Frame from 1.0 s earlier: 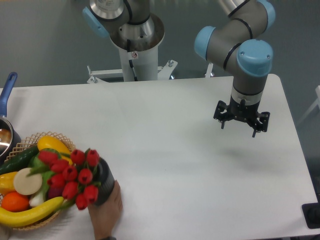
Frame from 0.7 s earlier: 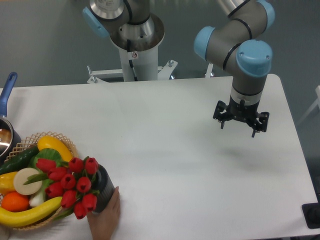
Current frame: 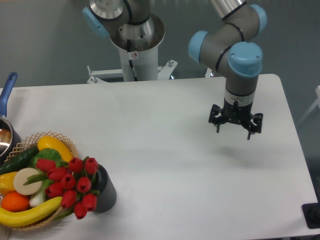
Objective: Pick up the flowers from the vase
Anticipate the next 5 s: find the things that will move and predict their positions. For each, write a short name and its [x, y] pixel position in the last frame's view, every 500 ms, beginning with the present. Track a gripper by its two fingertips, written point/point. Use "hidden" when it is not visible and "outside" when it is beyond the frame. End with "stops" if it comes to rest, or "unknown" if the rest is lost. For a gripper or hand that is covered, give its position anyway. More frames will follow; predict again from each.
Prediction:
bouquet of red tulips: [72, 186] [72, 186] [72, 186] [72, 186] [72, 186] [70, 185] [61, 182] [62, 181] [66, 177] [69, 172] [85, 165]
gripper: [248, 136]/[220, 130] [212, 157]/[184, 146] [154, 167]/[129, 148] [130, 169]/[107, 145] [111, 180]/[91, 154] [92, 187]/[75, 159] [78, 181]/[76, 178] [82, 179]/[82, 179] [81, 171]/[81, 171] [84, 170]/[84, 170] [89, 163]/[89, 163]

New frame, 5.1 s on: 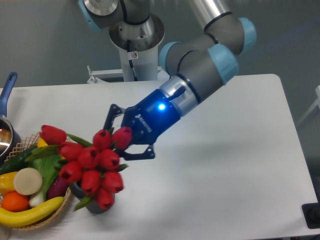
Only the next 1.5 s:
bouquet of red tulips: [89, 164] [160, 165] [219, 174] [237, 175]
gripper: [96, 160]/[96, 160] [157, 159]/[157, 159] [224, 168]/[224, 168] [245, 155]/[242, 154]

